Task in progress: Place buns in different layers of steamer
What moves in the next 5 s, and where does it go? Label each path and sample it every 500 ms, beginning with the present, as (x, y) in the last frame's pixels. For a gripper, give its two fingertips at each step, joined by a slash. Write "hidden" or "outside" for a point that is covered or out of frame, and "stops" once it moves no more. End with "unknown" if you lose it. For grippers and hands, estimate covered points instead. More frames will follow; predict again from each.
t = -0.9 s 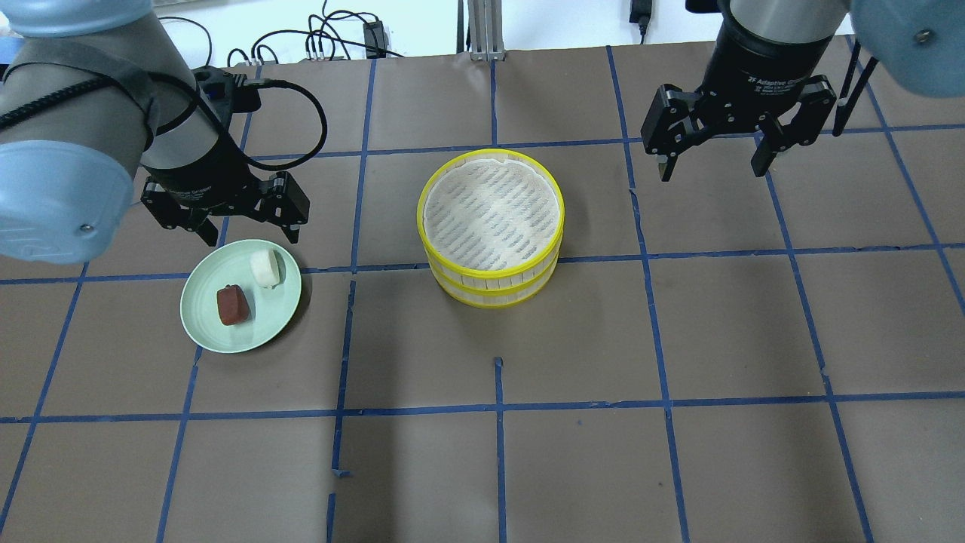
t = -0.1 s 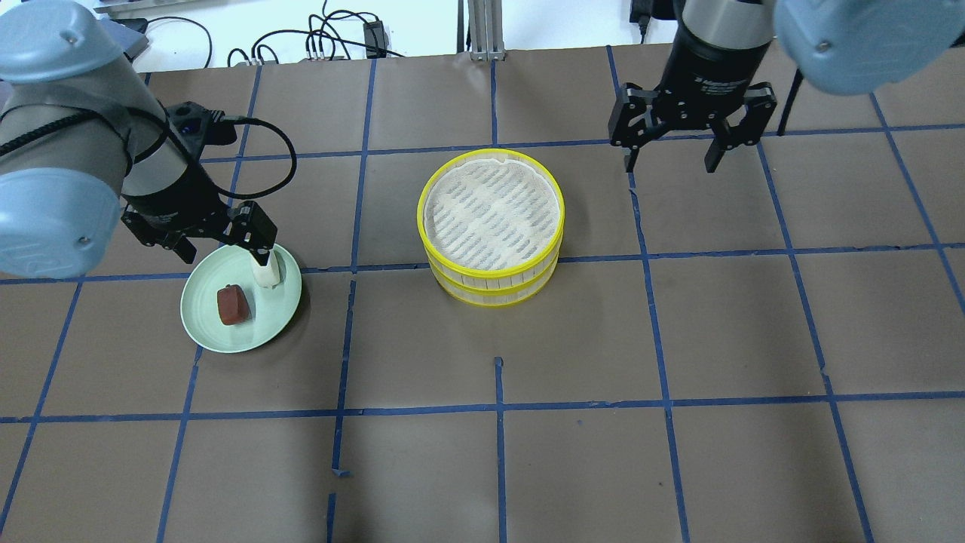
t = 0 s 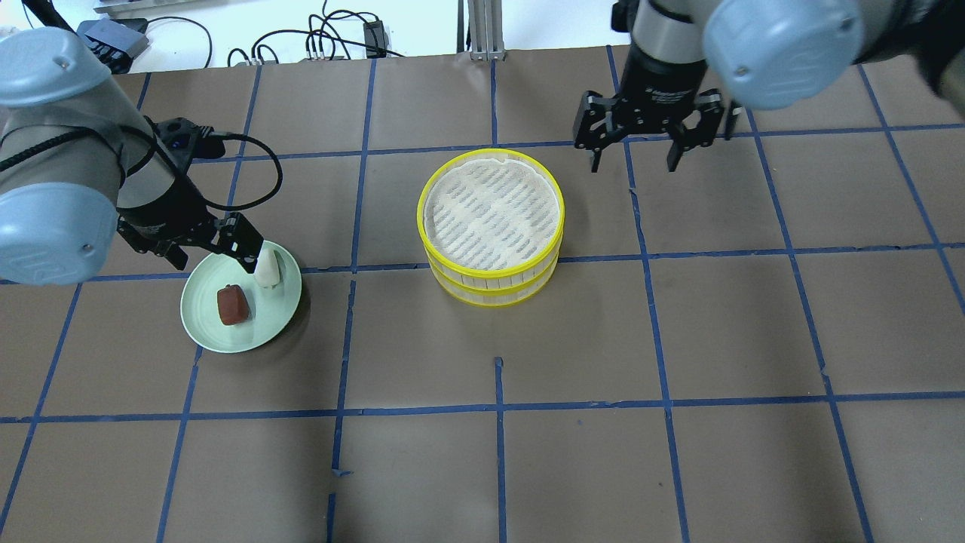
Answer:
white bun: (265, 267) (265, 267) (266, 268) (265, 262) (261, 235) hidden (488, 234) hidden hidden hidden hidden
yellow-rimmed steamer layer: (490, 219) (490, 219) (490, 219) (494, 220) (532, 223) (622, 210) (661, 209) (628, 211) (561, 208) (494, 204) (482, 209)
robot's left gripper: (191, 266)/(254, 268) (215, 257)/(268, 260) (240, 264)/(288, 264) (258, 267)/(278, 267) (263, 225)/(269, 226) (381, 211)/(386, 210) (487, 221)/(497, 218) (454, 216)/(502, 212) (327, 225)/(380, 234) (211, 278)/(262, 292) (206, 299)/(239, 309)
robot's right gripper: (597, 168)/(667, 168) (541, 190)/(598, 188) (539, 211)/(577, 211) (560, 220)/(566, 220) (611, 209)/(617, 208) (716, 173)/(722, 172) (731, 186)/(736, 184) (727, 184)/(733, 183) (647, 182)/(652, 182) (561, 201)/(566, 201) (551, 208)/(557, 208)

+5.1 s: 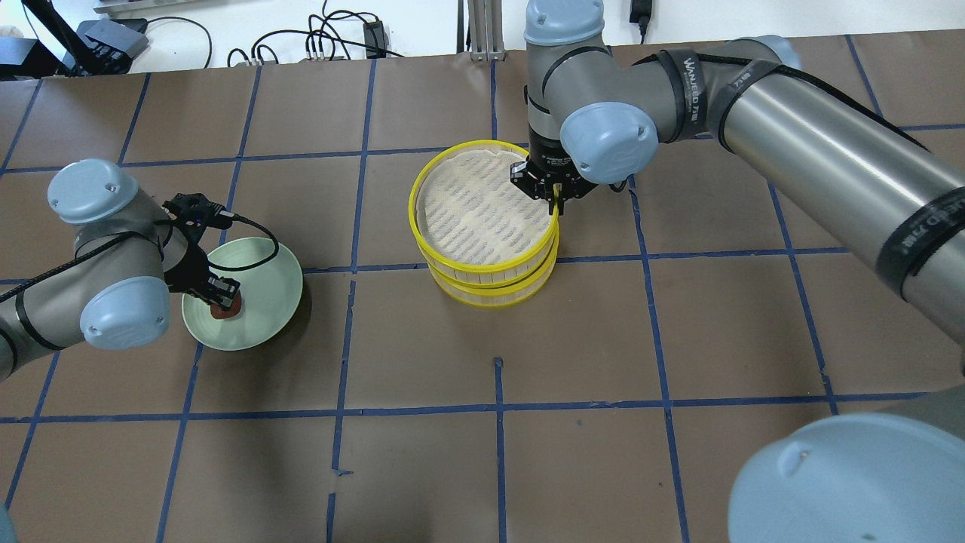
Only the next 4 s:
brown bun: (226, 303) (238, 267) (301, 212) (375, 203) (427, 209) (458, 214) (469, 209) (479, 203) (485, 201)
robot's left gripper: (213, 301)/(234, 307) (228, 267)/(232, 267) (295, 209)/(299, 209) (372, 198)/(376, 197) (446, 204)/(450, 203) (448, 213)/(481, 201) (393, 191)/(452, 182) (259, 189)/(324, 194) (207, 210)/(279, 218)
robot's right gripper: (554, 210)/(559, 210) (559, 214)/(564, 214) (558, 216)/(563, 216) (557, 223)/(562, 223) (555, 218)/(569, 218) (619, 179)/(686, 174) (658, 180)/(736, 173) (661, 178)/(741, 172) (664, 161)/(747, 155)

